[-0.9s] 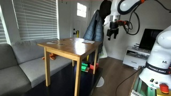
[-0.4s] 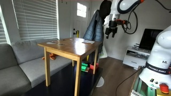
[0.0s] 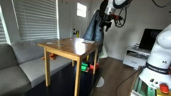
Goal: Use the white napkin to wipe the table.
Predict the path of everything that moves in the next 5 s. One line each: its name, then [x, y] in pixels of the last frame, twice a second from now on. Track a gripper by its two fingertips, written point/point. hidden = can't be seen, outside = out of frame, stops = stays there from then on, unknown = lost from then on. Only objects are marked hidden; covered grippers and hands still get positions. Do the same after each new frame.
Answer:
white napkin: [88, 42] [88, 42] [88, 42] [88, 42] [88, 42] [87, 42] [86, 42] [83, 39] [79, 40] [77, 43] [74, 46]
gripper: [106, 31]/[100, 31] [99, 34]/[94, 33] [98, 38]/[92, 38] [95, 40]/[89, 40] [92, 41]/[87, 41] [90, 42]/[87, 42] [87, 42]/[87, 42] [82, 37]/[82, 37] [80, 39]/[80, 39] [78, 45]/[78, 45] [75, 47]/[75, 47]

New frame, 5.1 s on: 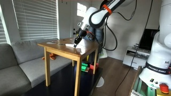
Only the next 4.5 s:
white napkin: [73, 46] [71, 48] [75, 46] [72, 44] [70, 40] [73, 34] [77, 36] [80, 38] [83, 39] [82, 40]
gripper: [75, 47]/[75, 47] [73, 50]/[73, 50] [76, 47]/[76, 47] [74, 46]/[74, 46] [70, 39]/[70, 39] [73, 33]/[73, 33] [77, 35]/[77, 35] [83, 37]/[83, 37] [84, 38]/[83, 39] [88, 37]/[84, 38]

